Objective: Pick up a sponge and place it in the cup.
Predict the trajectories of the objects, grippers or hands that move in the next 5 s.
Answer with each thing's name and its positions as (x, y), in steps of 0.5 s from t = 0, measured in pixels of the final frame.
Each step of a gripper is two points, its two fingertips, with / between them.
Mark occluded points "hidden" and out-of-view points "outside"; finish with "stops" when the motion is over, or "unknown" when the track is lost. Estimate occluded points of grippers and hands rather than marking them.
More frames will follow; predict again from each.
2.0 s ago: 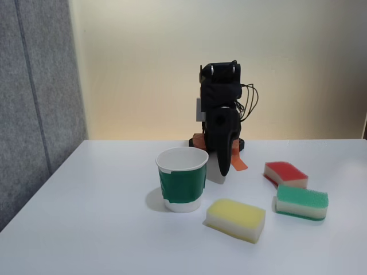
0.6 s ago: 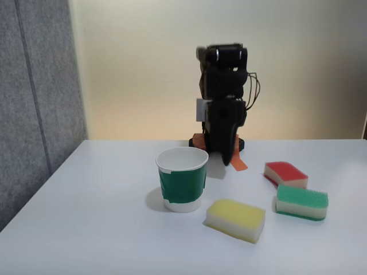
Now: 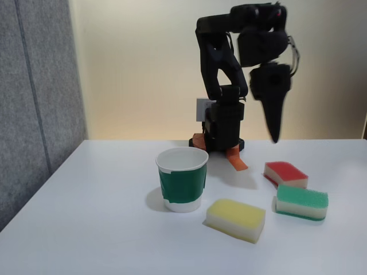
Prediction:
red and white sponge: (286, 176) (286, 176) (286, 176) (286, 176) (286, 176) (286, 176) (286, 170) (286, 156) (287, 141) (281, 114) (222, 98)
black robot gripper: (275, 142)/(276, 143) (311, 143)/(314, 144) (302, 155)/(310, 157) (312, 146)/(333, 142) (285, 146)/(325, 139) (272, 164)/(312, 160) (267, 168)/(304, 167) (272, 151)/(300, 152) (277, 134)/(297, 137) (274, 110)/(290, 114) (222, 99)/(226, 102)

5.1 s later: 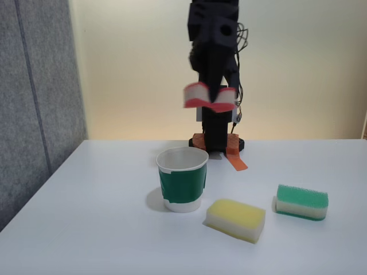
red and white sponge: (210, 98) (199, 124) (192, 136) (176, 158) (186, 166) stops
black robot gripper: (212, 99)/(213, 102) (200, 124)/(201, 129) (193, 136)/(194, 142) (166, 137)/(182, 133) (181, 127)/(182, 128) (206, 134)/(207, 136) (218, 150)/(219, 152) (223, 165)/(224, 166) (222, 173)/(223, 175) stops

